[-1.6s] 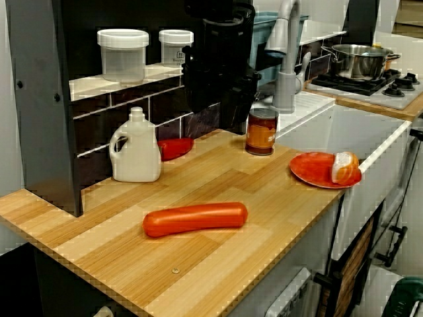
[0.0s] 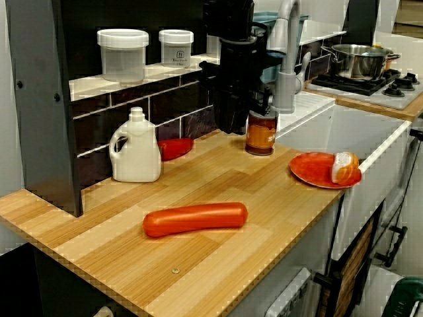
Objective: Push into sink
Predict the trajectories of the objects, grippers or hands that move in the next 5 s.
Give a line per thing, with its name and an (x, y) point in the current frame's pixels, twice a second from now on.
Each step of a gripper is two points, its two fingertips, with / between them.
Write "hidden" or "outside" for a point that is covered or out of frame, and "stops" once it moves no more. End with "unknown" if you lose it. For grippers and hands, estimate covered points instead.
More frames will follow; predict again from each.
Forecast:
black robot gripper: (226, 131)/(231, 133) (230, 120)/(234, 122) (233, 115)/(238, 117) (236, 115)/(241, 117) (240, 115)/(245, 117) (238, 121)/(242, 123) (236, 126)/(240, 128) (234, 132)/(238, 134) (243, 136)/(248, 138) (254, 140)/(260, 141) (266, 143)/(272, 144)

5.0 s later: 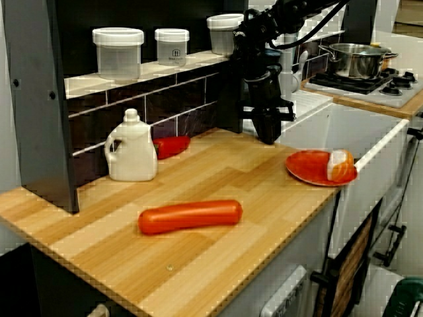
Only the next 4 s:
black robot gripper: (266, 143)/(272, 144) (266, 146)/(272, 146) (267, 148)/(273, 148) (268, 144)/(274, 144) (261, 141)/(275, 142) (251, 139)/(276, 142) (245, 138)/(276, 142) stops

